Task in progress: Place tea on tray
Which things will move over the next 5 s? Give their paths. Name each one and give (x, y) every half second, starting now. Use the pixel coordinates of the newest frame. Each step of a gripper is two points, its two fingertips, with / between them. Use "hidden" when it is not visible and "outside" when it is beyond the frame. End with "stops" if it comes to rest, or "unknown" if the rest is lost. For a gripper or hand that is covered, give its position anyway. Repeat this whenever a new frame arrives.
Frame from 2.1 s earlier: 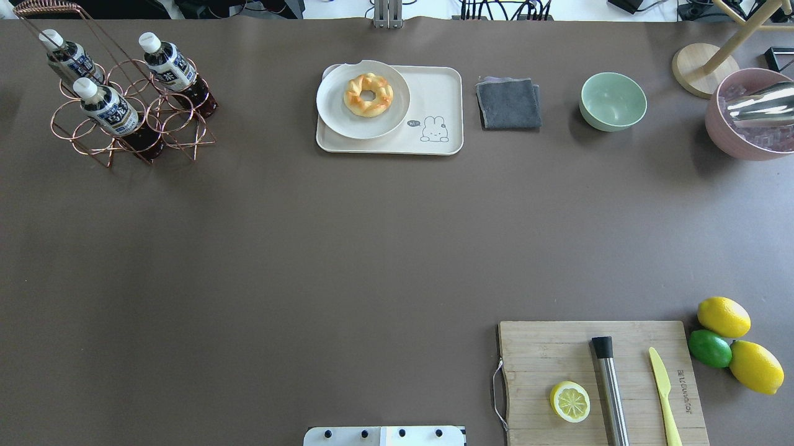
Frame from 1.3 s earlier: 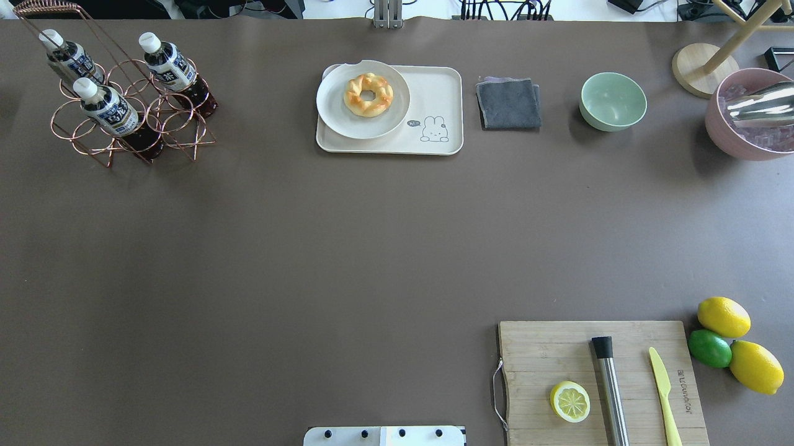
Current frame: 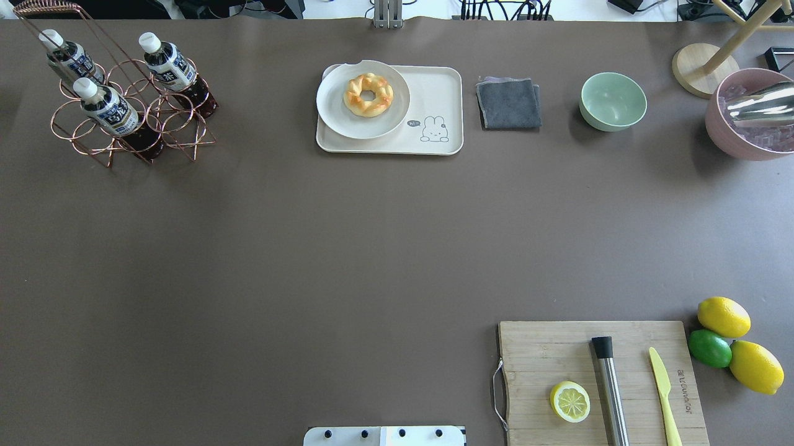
robot's left gripper: outside outside outside (27, 104)/(82, 112) (52, 100)/(106, 107) (56, 87)/(109, 96) (54, 81)/(104, 91) (64, 87)/(108, 96) (77, 87)/(115, 95) (75, 87)/(109, 93) (73, 83)/(97, 87)

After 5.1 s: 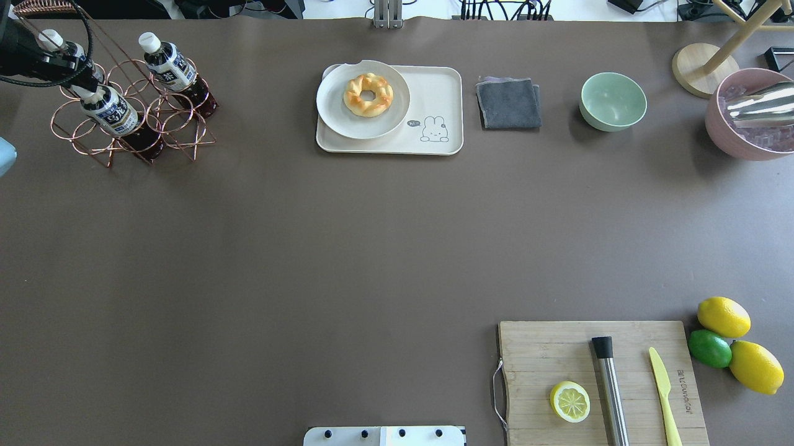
tea bottle with white cap: (119, 120) (119, 120) (119, 120) (119, 115) (89, 83) (65, 58) (123, 95) (279, 153) (358, 202) (382, 235) (388, 254)
tea bottle with white cap: (82, 72) (82, 72) (82, 72) (83, 72) (85, 83) (87, 94) (87, 94) (87, 94) hidden (87, 94) (87, 94)
robot's left gripper: (73, 83)/(97, 87) (73, 84)/(99, 89) (77, 84)/(103, 88) (81, 84)/(99, 87) (55, 45)/(74, 47) outside (33, 28)/(58, 28) (236, 105)/(260, 105) (341, 164)/(364, 166) (375, 208)/(396, 211) (380, 223)/(401, 227)

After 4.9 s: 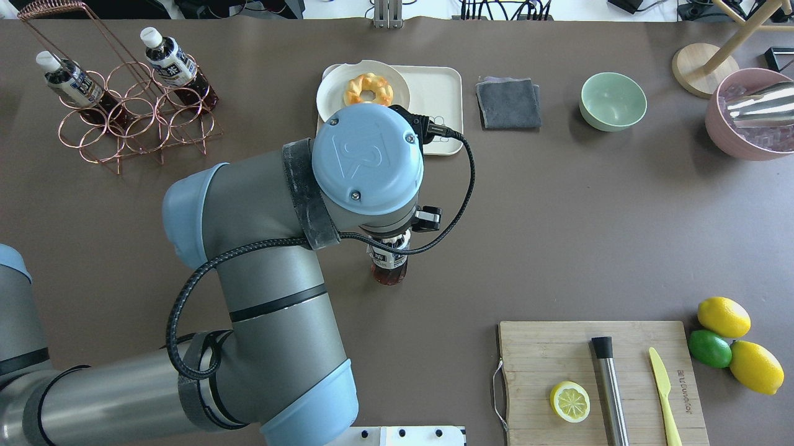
robot's left gripper: (380, 222)/(401, 226) (379, 229)/(399, 233) (363, 227)/(408, 235) (348, 205)/(406, 215) (249, 149)/(308, 158) (105, 106)/(166, 118) outside/(8, 104) outside outside outside outside
robot's right gripper: outside outside outside outside outside outside (769, 82)/outside (644, 77)/(699, 88) (566, 97)/(623, 108) (488, 131)/(548, 142) (423, 174)/(486, 186)

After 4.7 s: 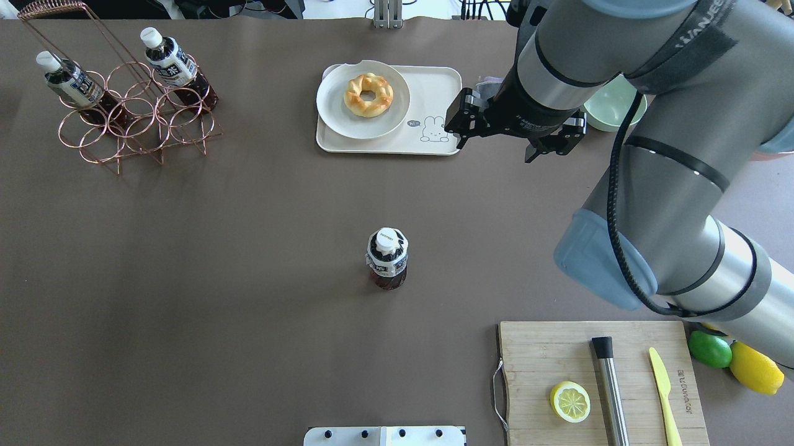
tea bottle with white cap: (387, 258) (387, 258) (387, 258) (387, 258) (387, 258) (387, 258) (389, 244) (415, 196) (457, 118) (458, 73) (450, 71)
robot's right gripper: (462, 144)/(524, 156) (404, 192)/(467, 205) (373, 230)/(435, 240) (367, 243)/(426, 250) (366, 241)/(419, 246) (371, 241)/(409, 244) (380, 238)/(400, 240) (392, 187)/(414, 190) (458, 88)/(479, 89) (449, 29)/(468, 30) (443, 38)/(461, 39)

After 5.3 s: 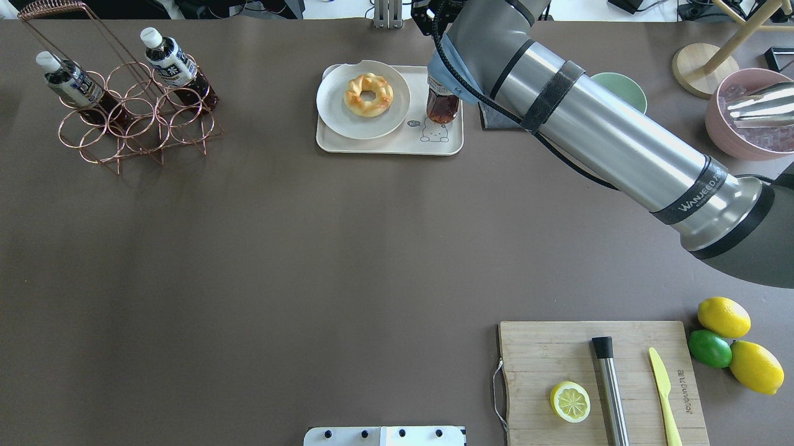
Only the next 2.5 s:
robot's right gripper: (439, 49)/(456, 50) (435, 50)/(462, 51) (422, 28)/(472, 33) (489, 36)/(545, 41) (667, 95)/(728, 89) outside

